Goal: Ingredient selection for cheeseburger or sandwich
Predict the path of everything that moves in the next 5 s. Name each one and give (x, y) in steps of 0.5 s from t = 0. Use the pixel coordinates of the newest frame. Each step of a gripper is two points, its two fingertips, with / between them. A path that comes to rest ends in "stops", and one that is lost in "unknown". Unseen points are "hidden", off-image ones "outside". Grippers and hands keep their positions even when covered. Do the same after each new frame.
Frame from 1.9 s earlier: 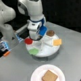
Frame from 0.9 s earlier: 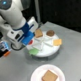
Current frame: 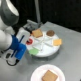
green lettuce leaf: (34, 52) (34, 52) (34, 52) (34, 52) (34, 52) (34, 52) (34, 52) (34, 52) (34, 52) (34, 51) (33, 50)
gripper: (23, 54)/(29, 43) (24, 55)/(29, 44) (25, 56)/(28, 45) (26, 57)/(28, 47) (28, 57)/(28, 47) (30, 55)/(30, 46) (32, 54)/(31, 45) (32, 54)/(32, 45) (32, 54)/(32, 44) (32, 52)/(32, 46) (32, 51)/(32, 50)

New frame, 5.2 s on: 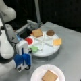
green lettuce leaf: (33, 49) (33, 49) (33, 49) (32, 50) (34, 50) (36, 55) (39, 60) (41, 67) (44, 72) (48, 75) (50, 76)
gripper: (32, 50)/(32, 50) (32, 50)/(32, 50) (31, 50)/(31, 50) (30, 51)/(30, 51) (31, 53)/(31, 52) (33, 55)/(33, 55) (37, 61)/(37, 61) (39, 68)/(39, 68) (42, 72)/(42, 72) (46, 75)/(47, 75) (49, 76)/(49, 76)

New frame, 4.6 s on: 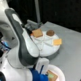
green lettuce leaf: (49, 75) (50, 76) (50, 77) (50, 77) (50, 77) (50, 76) stops
gripper: (47, 76)/(47, 75) (49, 77)/(49, 76) (49, 77)/(49, 77) (49, 77)/(49, 77) (49, 77)/(49, 77) (49, 77)/(49, 76) (48, 77)/(48, 76) (48, 76)/(48, 76) (48, 77)/(48, 76) (48, 78)/(49, 76) outside/(50, 72)

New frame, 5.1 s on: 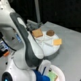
gripper: outside/(50, 72) outside/(49, 70) (41, 78)/(46, 66) (38, 66)/(44, 55) (35, 55)/(43, 45) (36, 44)/(44, 36) (37, 38)/(44, 31) (37, 38)/(44, 31) (37, 39)/(43, 33) (36, 39)/(43, 33) (36, 41)/(43, 35)

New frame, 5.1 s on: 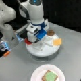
gripper: (37, 42)/(43, 36) (38, 41)/(45, 36) (40, 43)/(46, 37) (40, 44)/(46, 38) (40, 44)/(46, 38) (39, 44)/(46, 38) (39, 44)/(45, 39) (39, 45)/(45, 39) (39, 45)/(45, 39) stops

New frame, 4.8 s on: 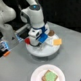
red tomato slice: (29, 41) (29, 41) (29, 41) (29, 41) (29, 41) (29, 41) (28, 42) (28, 44) (28, 45) (29, 47) (29, 48)
bread slice: hidden hidden hidden hidden hidden hidden (35, 34) (34, 35) (32, 36) (31, 37) (31, 38)
brown burger patty: (50, 33) (50, 33) (50, 33) (50, 33) (50, 33) (50, 33) (49, 32) (47, 32) (46, 32) hidden hidden
yellow cheese slice: (57, 42) (57, 42) (57, 42) (57, 42) (57, 42) (57, 42) (57, 41) (57, 39) (56, 38) (55, 36) (55, 36)
gripper: (39, 46)/(45, 40) (39, 46)/(45, 40) (39, 46)/(45, 40) (39, 45)/(45, 39) (40, 45)/(45, 39) (41, 45)/(45, 38) (41, 45)/(44, 39) (42, 45)/(44, 39) (43, 45)/(43, 39) (44, 45)/(42, 39) (44, 45)/(42, 39)

